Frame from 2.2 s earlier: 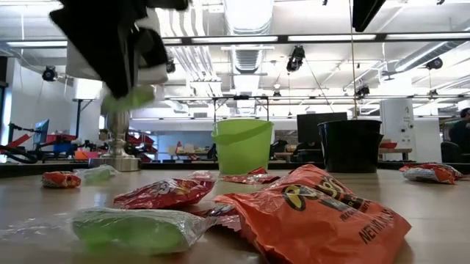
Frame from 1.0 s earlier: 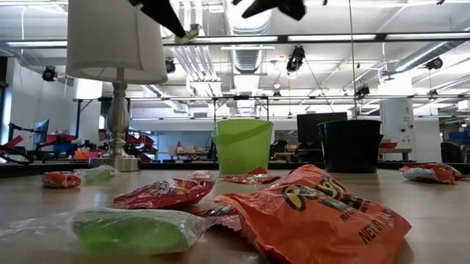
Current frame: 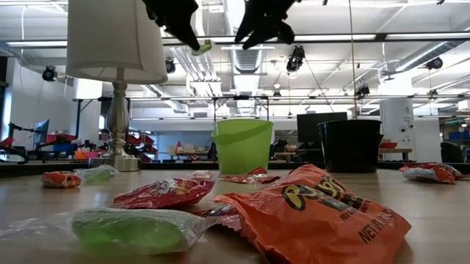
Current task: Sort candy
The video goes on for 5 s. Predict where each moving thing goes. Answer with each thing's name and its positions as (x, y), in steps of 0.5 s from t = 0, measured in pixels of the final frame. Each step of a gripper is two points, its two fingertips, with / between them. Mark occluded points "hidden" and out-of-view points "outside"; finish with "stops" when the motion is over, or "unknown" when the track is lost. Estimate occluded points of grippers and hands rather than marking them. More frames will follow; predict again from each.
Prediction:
small green wrapped candy: (202, 48) (184, 65) (141, 34) (92, 13) hidden hidden hidden hidden hidden hidden hidden
robot's left gripper: (199, 49)/(199, 49) (181, 64)/(181, 64) (138, 38)/(138, 38) (91, 19)/(91, 19) outside outside outside (28, 31)/(20, 26) (105, 27)/(106, 26) (109, 28)/(110, 28) (108, 29)/(109, 28)
robot's right gripper: (239, 42)/(245, 48) (243, 49)/(249, 55) (238, 62)/(245, 67) (232, 73)/(239, 78) (250, 77)/(255, 82) (250, 70)/(255, 76) (258, 81)/(263, 86) (300, 97)/(306, 100) (320, 113)/(328, 115) (311, 130)/(320, 131) (289, 130)/(303, 140)

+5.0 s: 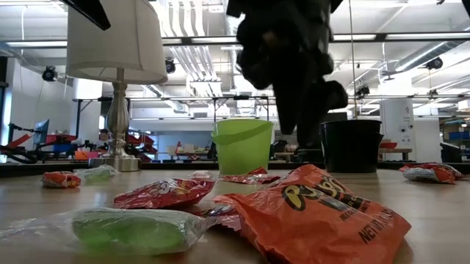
red candy packet: (238, 219) (238, 219) (238, 219) (238, 219) (240, 219) (242, 219) (253, 205) (283, 171) (323, 102) (328, 91) (325, 75)
robot's left gripper: (108, 29)/(109, 28) (109, 29)/(111, 28) (109, 29)/(110, 28) (109, 29)/(110, 29) (109, 29)/(110, 29) (109, 29)/(110, 29) (109, 29)/(110, 29) (107, 30)/(108, 30) (110, 33)/(111, 33) (119, 43)/(123, 45) (134, 53)/(139, 55)
robot's right gripper: (289, 130)/(303, 140) (271, 96)/(286, 120) (263, 104)/(284, 126) (274, 120)/(299, 140) (272, 137)/(300, 159) (272, 178)/(304, 201) (280, 210)/(290, 216) (288, 148)/(289, 149) (323, 88)/(324, 88) (325, 83)/(325, 83) (326, 69)/(326, 69)

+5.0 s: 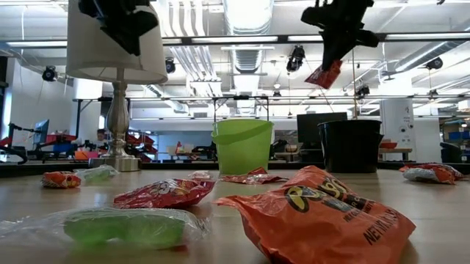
red candy packet: (325, 75) (341, 89) (349, 110) hidden hidden hidden hidden hidden hidden hidden hidden
robot's left gripper: (134, 53)/(139, 55) (139, 56)/(144, 58) (143, 63)/(148, 65) (144, 64)/(148, 66) (153, 65)/(159, 66) (182, 80)/(187, 77) (215, 82)/(221, 79) (242, 100)/(248, 97) (249, 140)/(256, 139) (251, 168)/(259, 167) (249, 201)/(258, 202)
robot's right gripper: (326, 69)/(326, 69) (342, 84)/(342, 84) (349, 104)/(349, 104) (347, 109)/(350, 108) (340, 103)/(346, 102) (343, 95)/(349, 95) (340, 75)/(347, 76) (340, 65)/(347, 68) (343, 57)/(350, 61) stops

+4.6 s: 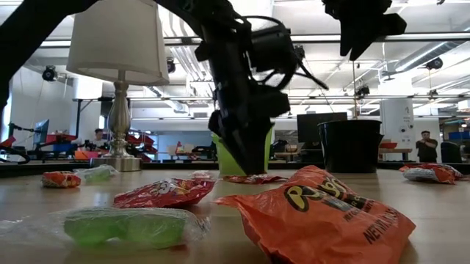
red candy packet: (254, 178) (259, 176) (260, 165) (254, 140) (257, 101) (274, 83) (288, 65) (296, 52) (299, 44) stops
robot's left gripper: (252, 174)/(260, 174) (250, 201)/(257, 202) (248, 193)/(249, 193) (249, 141)/(249, 141) (255, 103)/(255, 103) (274, 85)/(274, 85) (291, 54)/(291, 54) (298, 54)/(298, 54) (299, 39)/(299, 39) stops
robot's right gripper: (344, 55)/(352, 59) (344, 55)/(352, 59) (344, 55)/(352, 59) (344, 54)/(350, 57) (350, 52)/(356, 55) (356, 42)/(362, 44) (347, 29)/(352, 32) (337, 25)/(342, 29) (325, 14)/(329, 18) (323, 15)/(327, 19) (314, 13)/(324, 22)

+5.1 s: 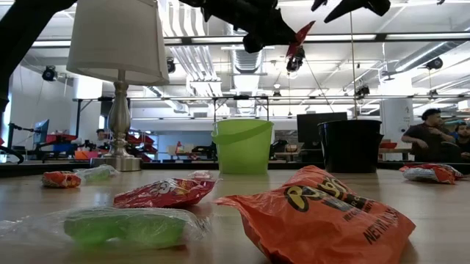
red candy packet: (299, 40) (302, 34) (301, 37) (301, 37) (306, 41) (344, 60) (360, 77) hidden hidden hidden hidden
robot's left gripper: (298, 39)/(298, 39) (301, 33)/(301, 33) (300, 35)/(300, 34) (297, 37)/(298, 36) (290, 42)/(294, 37) (267, 49)/(270, 44) (241, 31)/(242, 25) (213, 32)/(213, 26) (184, 31)/(181, 21) (163, 28)/(158, 17) (162, 26)/(158, 15)
robot's right gripper: (313, 12)/(323, 22) (300, 27)/(312, 35) (303, 32)/(304, 33) (303, 31)/(303, 31) (310, 31)/(311, 31) (346, 52)/(347, 52) (357, 70)/(359, 70) (359, 79)/(365, 77) (358, 80)/(365, 82) (416, 90)/(422, 91) (416, 103)/(428, 104)

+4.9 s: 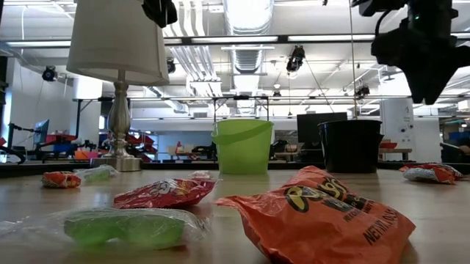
red candy packet: (436, 171) (436, 171) (436, 171) (437, 171) (433, 169) (402, 143) (369, 106) (353, 87) hidden hidden hidden
robot's right gripper: (420, 100)/(430, 102) (427, 129)/(444, 129) (428, 152)/(447, 152) (430, 169)/(447, 169) (441, 177)/(445, 177) (406, 148)/(407, 148) (357, 94)/(357, 94) (352, 86)/(352, 86) (348, 98)/(353, 98) (333, 78)/(342, 79) (330, 67)/(338, 69)

